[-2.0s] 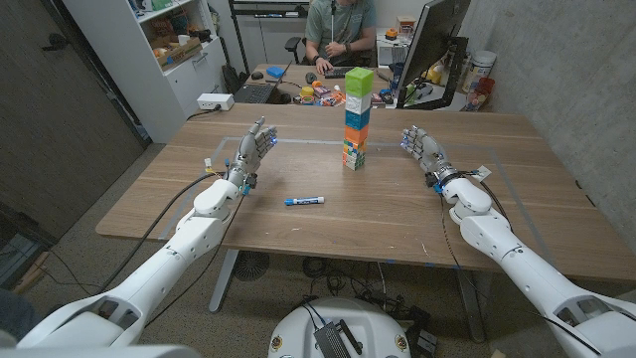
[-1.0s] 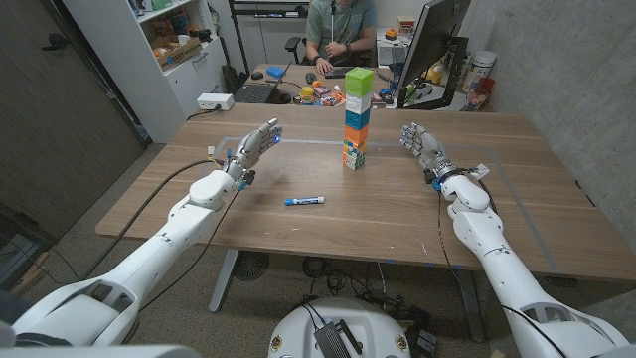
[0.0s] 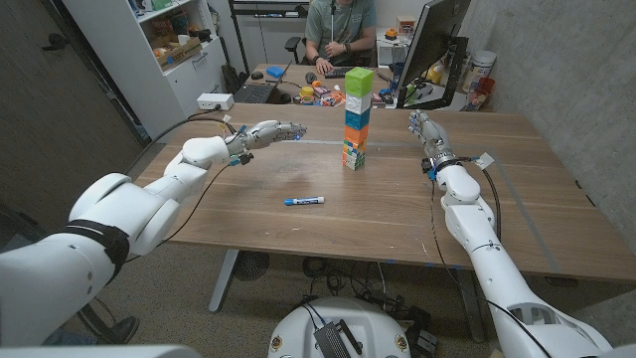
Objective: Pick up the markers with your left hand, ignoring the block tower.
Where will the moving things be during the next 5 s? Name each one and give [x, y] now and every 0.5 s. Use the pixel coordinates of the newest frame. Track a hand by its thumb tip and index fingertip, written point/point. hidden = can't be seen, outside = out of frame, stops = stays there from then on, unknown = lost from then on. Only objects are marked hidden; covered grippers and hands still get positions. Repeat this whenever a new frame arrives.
left robot hand: [301, 126]/[306, 129] [290, 140]/[296, 131] [294, 151]/[299, 137] [297, 162]/[302, 142] [297, 168]/[302, 146] [296, 173]/[300, 151] [298, 178]/[301, 156] [302, 184]/[304, 161] [305, 190]/[307, 165] [306, 195]/[307, 172] [306, 200]/[308, 180]
right robot hand: [417, 111]/[411, 114] [419, 100]/[413, 104] [422, 92]/[415, 95] [425, 83]/[417, 86] [427, 78]/[419, 81] [426, 74]/[418, 79] [425, 71]/[417, 76] [425, 68]/[417, 73] [425, 66]/[417, 71] [423, 60]/[414, 65] [422, 55]/[413, 61]

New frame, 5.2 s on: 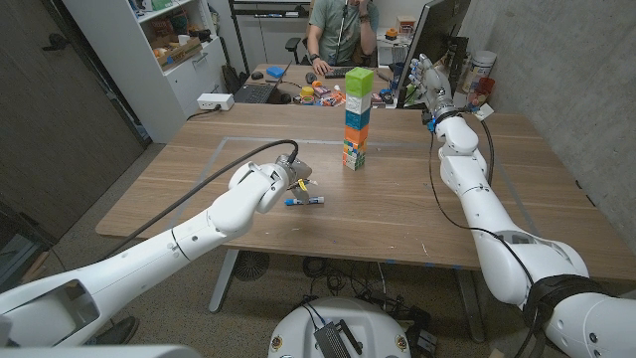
left robot hand: [306, 203]/[309, 183] [308, 204]/[312, 189] [311, 205]/[314, 192] [313, 207]/[317, 193] [315, 207]/[319, 194] stops
right robot hand: [422, 55]/[413, 61] [425, 58]/[416, 63] [428, 60]/[418, 65] [429, 61]/[419, 66] [431, 63]/[421, 68] [435, 62]/[425, 68] [437, 61]/[427, 67] stops

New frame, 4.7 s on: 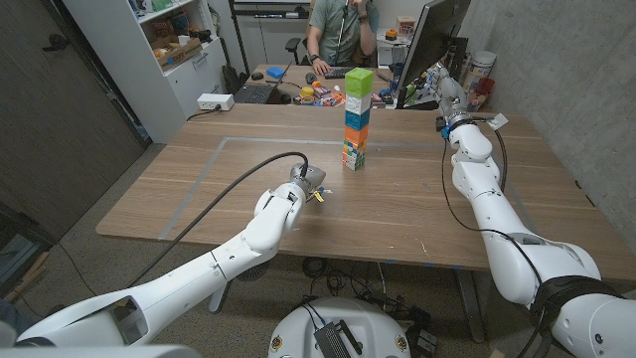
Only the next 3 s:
blue and white marker: [313, 197] [314, 198] [315, 196] [314, 192] [313, 184] [313, 176] [314, 168]
left robot hand: [317, 201]/[322, 193] [318, 202]/[324, 194] [320, 200]/[324, 192] [321, 197]/[324, 188] [321, 191]/[323, 180] [323, 181]/[325, 170] [327, 167]/[329, 157]
right robot hand: [438, 64]/[428, 70] [441, 64]/[431, 70] [442, 63]/[432, 69] [442, 60]/[432, 66] [443, 57]/[433, 64] [445, 55]/[434, 61] [446, 52]/[436, 58]

